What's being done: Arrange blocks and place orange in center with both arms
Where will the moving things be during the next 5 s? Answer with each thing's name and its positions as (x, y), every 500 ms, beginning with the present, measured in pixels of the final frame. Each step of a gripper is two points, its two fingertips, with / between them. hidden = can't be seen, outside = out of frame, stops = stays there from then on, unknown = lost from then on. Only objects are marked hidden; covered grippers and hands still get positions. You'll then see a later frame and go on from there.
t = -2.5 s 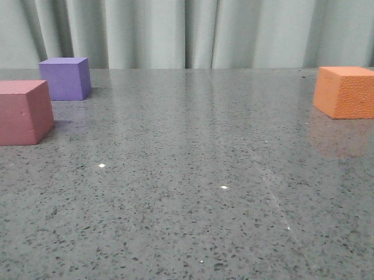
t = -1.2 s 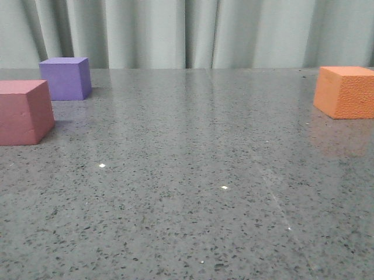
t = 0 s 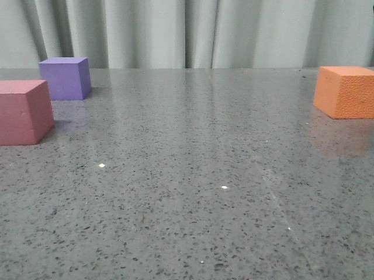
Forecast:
orange foam block: (348, 92) (348, 92) (348, 92) (348, 92) (329, 66) (259, 41) (200, 64) (191, 84) (190, 89) stops
robot's right gripper: outside outside (331, 50)/outside (324, 86)/(366, 87) (319, 72)/(352, 75) (240, 23)/(274, 32) (178, 54)/(212, 60) (177, 80)/(210, 84) (173, 82)/(212, 87) (178, 22)/(225, 29) outside

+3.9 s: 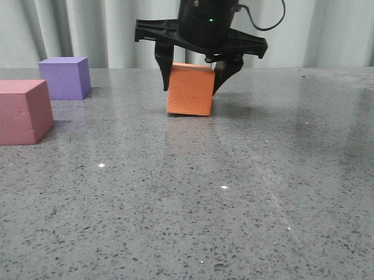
robot's right gripper: (176, 81)/(210, 85) (174, 44)/(220, 51) outside outside outside outside outside outside outside outside outside

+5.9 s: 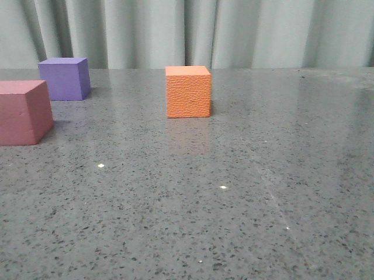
robot's left gripper: outside outside outside outside outside outside outside (172, 41)/(219, 37) (167, 42)/(214, 38) (165, 80)/(210, 79) (172, 82)/(201, 81)

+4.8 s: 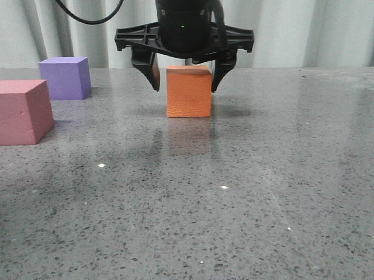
orange foam block: (189, 92) (184, 85) (121, 24) (40, 5) (22, 23) (34, 38) (34, 47) (41, 61) (46, 74) (48, 82) (50, 89)
robot's left gripper: (166, 82)/(207, 81) (175, 76)/(200, 76) outside outside (6, 5)/(36, 4) (24, 29)/(52, 28) (23, 33)/(50, 33) (36, 53)/(62, 53) (35, 62)/(60, 62) (40, 78)/(64, 77) (40, 82)/(65, 82)

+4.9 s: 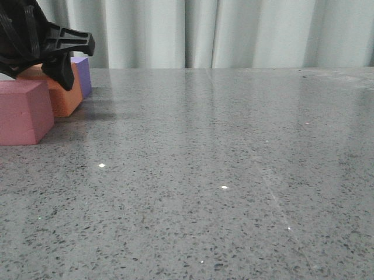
robot's left gripper: (41, 82)/(65, 82) (40, 82)/(65, 82) (35, 89)/(71, 90) (32, 70)/(69, 70) (3, 26)/(45, 25) outside outside outside outside outside outside

